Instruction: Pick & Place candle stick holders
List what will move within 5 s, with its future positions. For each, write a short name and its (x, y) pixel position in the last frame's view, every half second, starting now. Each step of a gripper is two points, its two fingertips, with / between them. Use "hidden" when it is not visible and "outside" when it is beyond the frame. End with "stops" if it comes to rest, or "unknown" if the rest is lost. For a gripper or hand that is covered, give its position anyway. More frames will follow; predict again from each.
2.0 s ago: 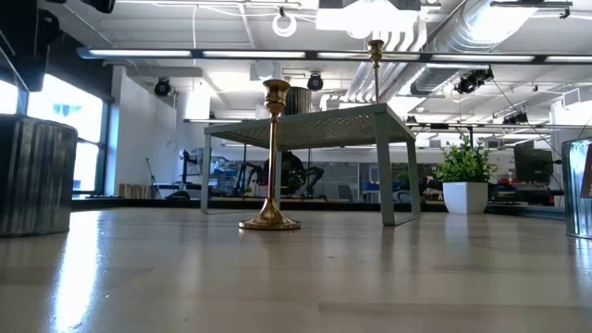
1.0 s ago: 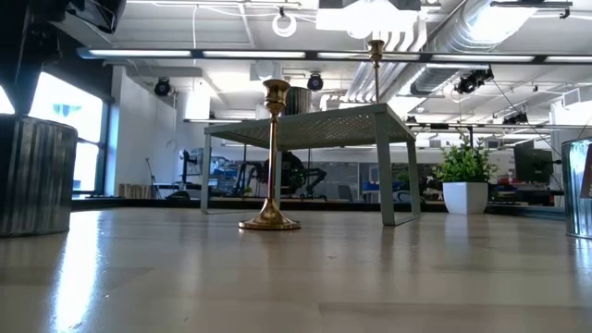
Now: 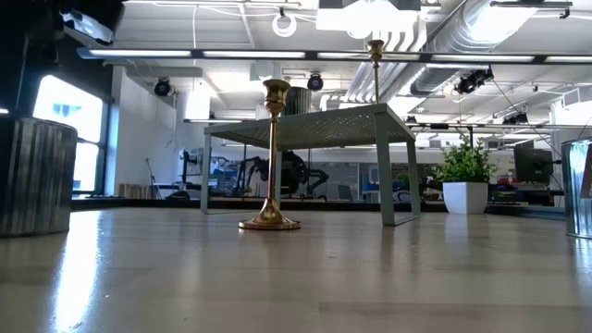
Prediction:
ribbed metal cup with tag: (22, 176) (22, 176) (24, 176) (26, 176) (26, 177) (17, 176) (16, 170) (85, 71) (164, 24) (224, 14) (235, 57)
robot's left gripper: (23, 126)/(3, 112) (23, 127)/(1, 109) (22, 141)/outside (52, 168)/(23, 176) (54, 177)/(29, 193) (24, 179)/outside (26, 175)/outside (102, 81)/(95, 86) outside (218, 9)/(232, 1) (233, 62)/(247, 57)

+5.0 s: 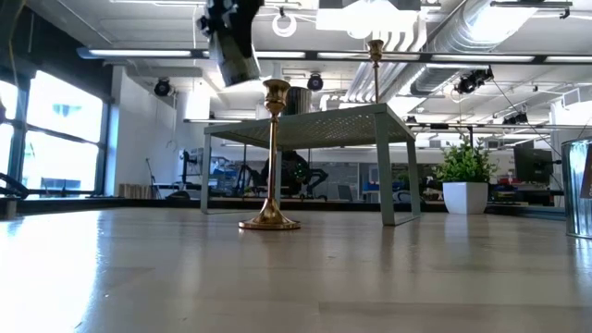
ribbed metal cup with tag: (235, 57) (245, 93) (252, 99) (252, 99) (253, 100) (254, 100) (255, 100) (256, 100) stops
robot's left gripper: (233, 62)/(247, 57) (243, 96)/(255, 92) (248, 106)/(261, 101) (250, 106)/(262, 100) (254, 106)/(265, 100) (256, 98)/(267, 88) (256, 98)/(267, 90) (256, 97)/(265, 91) (258, 98)/(267, 88) (256, 97)/(267, 93) (261, 97)/(272, 88)

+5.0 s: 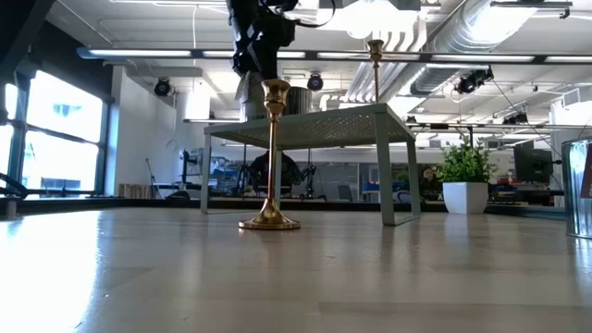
ribbed metal cup with tag: (260, 100) (258, 100) (258, 100) (259, 100) (263, 99) (268, 99) (271, 98) (273, 97) (278, 97) stops
robot's left gripper: (261, 97)/(272, 88) (257, 97)/(270, 91) (259, 93)/(270, 91) (260, 93)/(271, 91) (265, 93)/(275, 88) (269, 93)/(277, 86) (271, 92)/(284, 84) (271, 92)/(284, 84) (273, 91)/(287, 83) (285, 87)/(302, 77) (280, 89)/(296, 79)

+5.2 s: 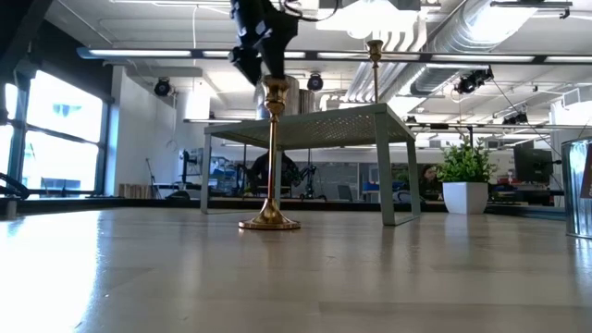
ribbed metal cup with tag: (278, 98) (275, 99) (275, 99) (291, 98) (307, 97) stops
robot's left gripper: (262, 94)/(279, 86) (242, 96)/(261, 90) (213, 93)/(250, 86) (263, 93)/(300, 74) (270, 72)/(305, 43) outside outside outside outside outside outside

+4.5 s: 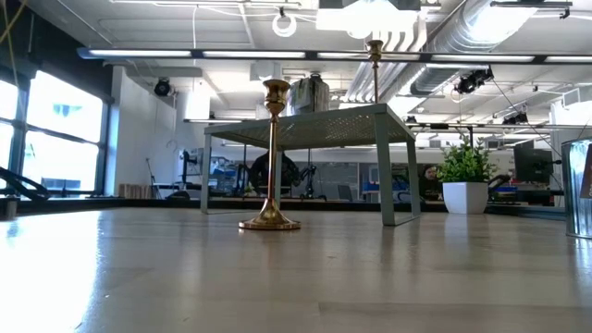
brass candlestick holder: hidden hidden hidden hidden hidden hidden hidden (7, 111) (200, 53) (308, 17) (330, 8)

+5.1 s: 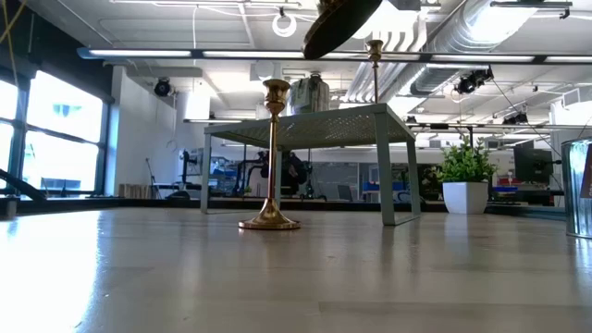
brass candlestick holder: (331, 7) (333, 15) (340, 17) (369, 8) (449, 7) hidden hidden hidden hidden (301, 2) (337, 15)

